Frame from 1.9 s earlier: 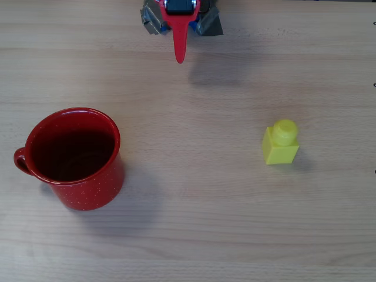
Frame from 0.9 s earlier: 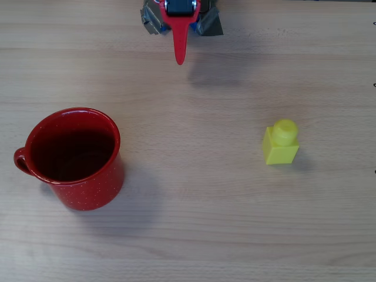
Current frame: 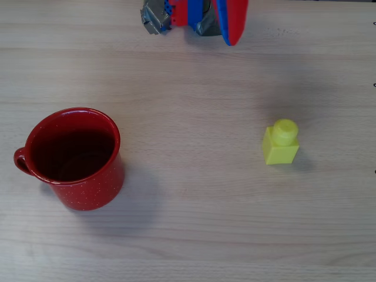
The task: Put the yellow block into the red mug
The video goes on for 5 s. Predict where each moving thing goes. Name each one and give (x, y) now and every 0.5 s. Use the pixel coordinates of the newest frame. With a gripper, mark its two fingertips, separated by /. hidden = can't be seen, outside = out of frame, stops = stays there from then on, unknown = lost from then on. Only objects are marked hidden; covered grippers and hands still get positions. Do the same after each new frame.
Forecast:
yellow block: (281, 143) (281, 143) (281, 143) (281, 143) (281, 143) (280, 145) (261, 136) (226, 91) (97, 57) (86, 82) (80, 116)
red and blue gripper: (233, 45)/(229, 45) (256, 79)/(247, 66) (278, 113)/(264, 87) (297, 147)/(280, 111) (296, 165)/(280, 130) (291, 163)/(278, 136) (271, 153)/(262, 130) (231, 108)/(226, 88) (95, 72)/(108, 61) (82, 98)/(98, 83) (75, 133)/(93, 114)

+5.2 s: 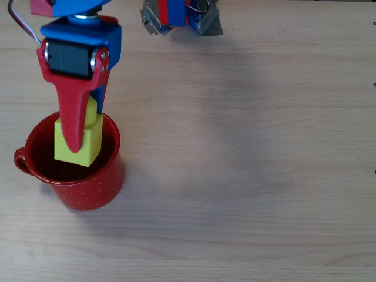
yellow block: (79, 133) (74, 126) (73, 127) (83, 144) (92, 164) stops
red and blue gripper: (75, 152)/(93, 130) (70, 145)/(88, 125) (68, 146)/(86, 125) (62, 155)/(86, 128) (59, 153)/(87, 122) (91, 120)/(103, 110) (129, 69)/(133, 70) (160, 25)/(162, 27) (172, 26)/(173, 28) (178, 48)/(179, 49) (180, 58)/(180, 58)

